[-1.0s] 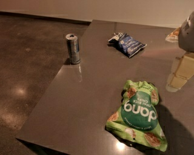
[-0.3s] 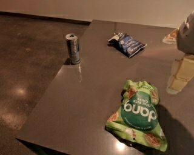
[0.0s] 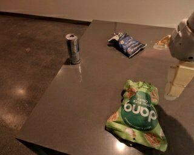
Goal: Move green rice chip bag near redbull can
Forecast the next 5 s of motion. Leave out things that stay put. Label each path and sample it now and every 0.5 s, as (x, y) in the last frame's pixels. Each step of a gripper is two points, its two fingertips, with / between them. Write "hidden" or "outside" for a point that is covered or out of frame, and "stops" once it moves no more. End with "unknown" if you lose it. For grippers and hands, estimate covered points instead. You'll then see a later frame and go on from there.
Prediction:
green rice chip bag: (139, 116) (139, 116) (139, 116) (138, 116) (138, 114) (134, 108) (125, 98) (116, 88) (110, 75) (105, 68) (99, 64)
robot gripper: (154, 47)/(169, 98) (141, 59)/(165, 108) (129, 71)/(159, 116) (126, 77)/(156, 119) (127, 83)/(149, 115) (127, 84)/(142, 108) (122, 77)/(133, 97) (118, 71)/(123, 87) (114, 60)/(117, 74) (109, 54)/(112, 67) (102, 52)/(104, 64)

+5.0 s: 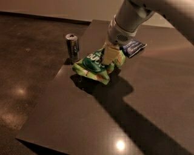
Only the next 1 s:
green rice chip bag: (99, 64) (94, 64) (93, 63)
robot gripper: (102, 52)/(104, 64) (98, 53)/(99, 64) (96, 52)/(98, 63)

